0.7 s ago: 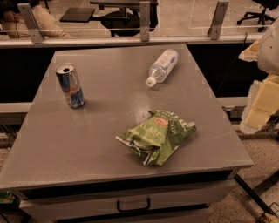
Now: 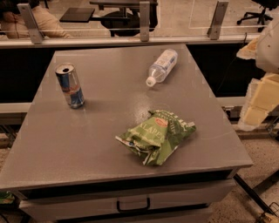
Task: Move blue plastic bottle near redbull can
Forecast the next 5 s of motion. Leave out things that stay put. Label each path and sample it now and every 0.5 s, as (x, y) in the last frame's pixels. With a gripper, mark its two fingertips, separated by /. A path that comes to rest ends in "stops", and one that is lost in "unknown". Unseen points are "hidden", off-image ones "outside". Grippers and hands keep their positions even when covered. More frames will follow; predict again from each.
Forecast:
robot gripper: (237, 55)/(245, 128) (217, 47)/(229, 114) (200, 42)/(218, 100) (186, 39)/(209, 90) (174, 37)/(202, 83) (161, 34)/(194, 77) (152, 37)/(187, 76) (145, 43)/(182, 76) (143, 49)/(178, 77) (147, 58)/(172, 76) (151, 60)/(168, 73)

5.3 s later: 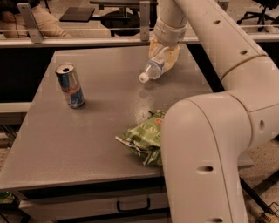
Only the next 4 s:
clear plastic bottle with blue label: (160, 63) (154, 63) (146, 67) (134, 76) (121, 86) (110, 89) (103, 91) (100, 92) (98, 93)
robot gripper: (151, 59)/(166, 71) (145, 58)/(161, 71) (136, 61)/(153, 74) (123, 70)/(142, 83) (111, 79)/(130, 93) (99, 81)/(119, 95) (93, 82)/(112, 97) (91, 84)/(110, 99) (88, 85)/(108, 100)

